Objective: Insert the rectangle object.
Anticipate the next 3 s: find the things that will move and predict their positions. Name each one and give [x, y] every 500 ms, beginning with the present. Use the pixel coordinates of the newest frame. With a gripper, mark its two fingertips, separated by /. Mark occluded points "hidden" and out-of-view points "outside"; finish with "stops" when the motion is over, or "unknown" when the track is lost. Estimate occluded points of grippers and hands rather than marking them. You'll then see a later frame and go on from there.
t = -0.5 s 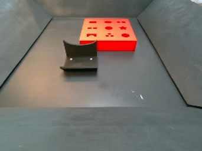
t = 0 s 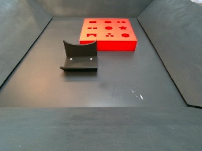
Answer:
purple rectangular peg: hidden hidden [93, 1] [90, 3] [90, 8] [91, 11] [92, 11]
robot gripper: outside outside outside outside [86, 3]/[95, 3] [86, 6]/[96, 7] [88, 7]/[97, 7]

